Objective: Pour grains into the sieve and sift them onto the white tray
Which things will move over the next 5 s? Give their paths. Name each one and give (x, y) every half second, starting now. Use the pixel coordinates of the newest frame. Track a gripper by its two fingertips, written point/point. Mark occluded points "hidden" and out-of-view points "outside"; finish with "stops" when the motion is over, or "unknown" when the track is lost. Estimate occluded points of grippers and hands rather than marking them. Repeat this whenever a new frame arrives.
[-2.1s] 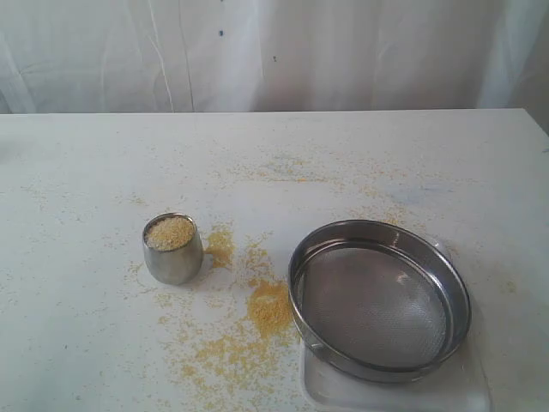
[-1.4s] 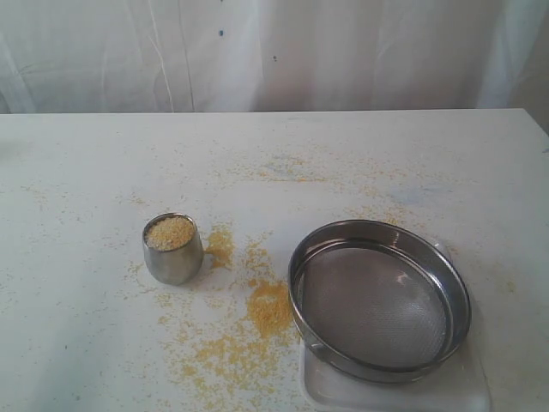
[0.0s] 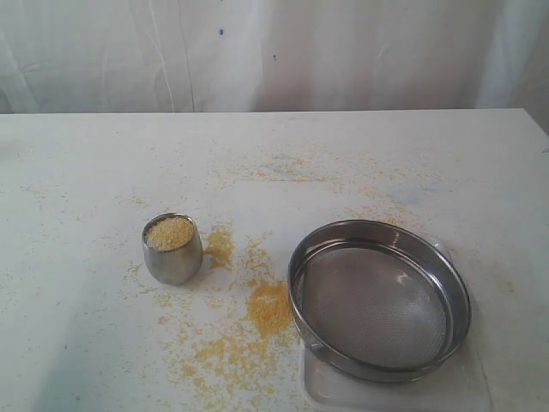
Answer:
steel cup: (172, 249) (172, 249) (172, 249) (172, 249) (172, 249) (172, 249) (172, 249) (172, 247) (173, 242) (175, 239) (178, 237)
yellow grains: (171, 235) (171, 235) (171, 235) (171, 235) (171, 235) (171, 235) (171, 235) (170, 233) (170, 229) (173, 226) (177, 223)
robot's left gripper: outside (66, 255)/(69, 258) (65, 250)/(121, 285) (43, 226)/(107, 252) (79, 208)/(134, 252) (140, 210)/(178, 258) (163, 199)/(196, 249) (167, 219)/(199, 270) (181, 220)/(210, 268) (186, 220)/(215, 267) (190, 225)/(213, 262)

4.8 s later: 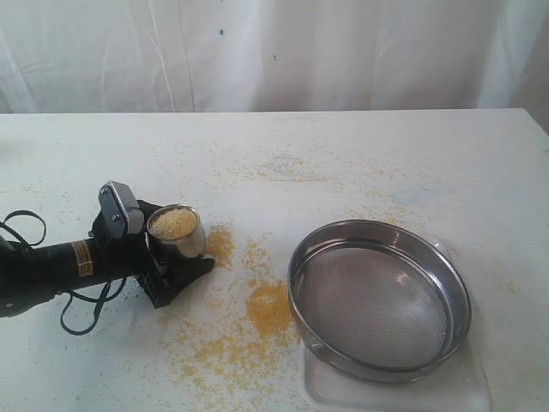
steel cup: (176, 239) (181, 233) (184, 229) (183, 217) (181, 203) (179, 179) (243, 162) (311, 172) (336, 194) (335, 188) (342, 208)
yellow grains: (174, 225) (181, 220) (184, 216) (183, 203) (182, 190) (180, 165) (244, 146) (313, 156) (341, 182) (348, 185) (371, 222)
robot's left gripper: (186, 220)/(216, 266) (191, 225)/(214, 263) (194, 219)/(217, 257) (191, 205)/(215, 239) (188, 202)/(213, 236) (187, 171)/(215, 200) (256, 146)/(283, 184) (330, 154)/(365, 199) (327, 171)/(362, 223) (330, 167)/(357, 224) (340, 181)/(356, 242)

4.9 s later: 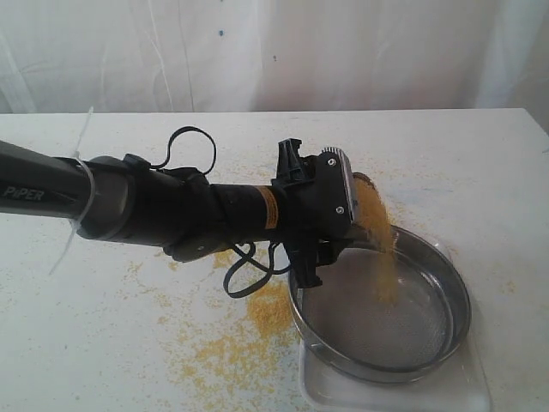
steel cup: (341, 206) (344, 216) (347, 224) (349, 217) (334, 211) (324, 209) (333, 219) (332, 226) (330, 232) (327, 240) (330, 247)
yellow grains: (369, 216) (377, 247) (385, 272) (388, 278) (375, 283) (365, 289) (367, 296) (366, 304) (365, 311) stops
robot's left gripper: (341, 179)/(359, 241) (349, 185)/(361, 249) (348, 193)/(354, 258) (347, 167)/(353, 235) (326, 188)/(321, 253) (328, 170)/(313, 235) (356, 181)/(327, 244) (334, 193)/(298, 249) (344, 197)/(296, 243) (359, 214)/(305, 248) (369, 218)/(310, 243)

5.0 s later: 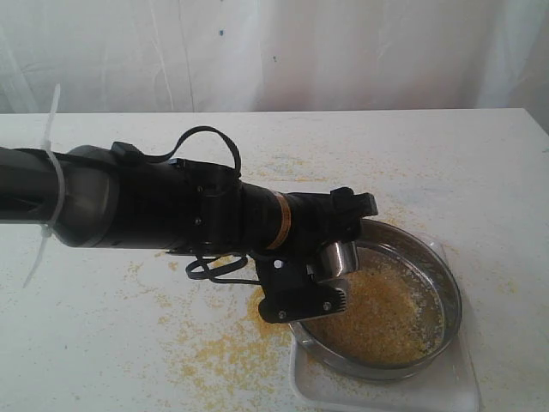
steel cup: (330, 247) (330, 251) (357, 198) (332, 152) (140, 149) (115, 176) (109, 189) (113, 193) (119, 199) (131, 199) (145, 192)
robot's left gripper: (369, 218)/(310, 243) (375, 227)/(314, 244) (406, 210)/(352, 249) (324, 97)/(353, 163) (108, 163)/(161, 180) (98, 180)/(148, 190) (102, 186)/(149, 197) (104, 185)/(151, 196) (115, 194)/(159, 210) (112, 193)/(163, 213) (108, 133)/(163, 156)

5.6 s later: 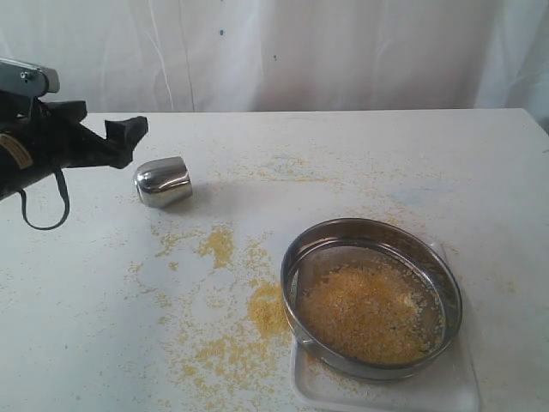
robot's left gripper: (90, 105)/(149, 114) (52, 85)/(55, 86) outside outside outside outside outside stops

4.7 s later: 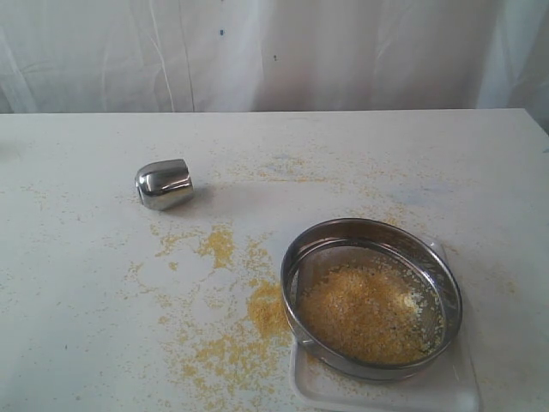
round metal sieve: (371, 298) (371, 298) (371, 298) (371, 298) (371, 298) (371, 298) (372, 291) (373, 280) (399, 294) (387, 294) (380, 286)
yellow grains: (365, 314) (365, 314) (365, 314) (365, 314) (365, 314) (365, 314) (364, 309) (363, 300) (380, 308) (371, 305) (369, 295)
robot's right gripper: outside outside (501, 271)/(501, 271) (472, 263)/(472, 263) (443, 248)/(451, 250) (416, 265)/(450, 270) (419, 288)/(441, 291) (433, 280)/(436, 280) (461, 288)/(465, 288) (449, 293)/(453, 294) (442, 289)/(445, 289)

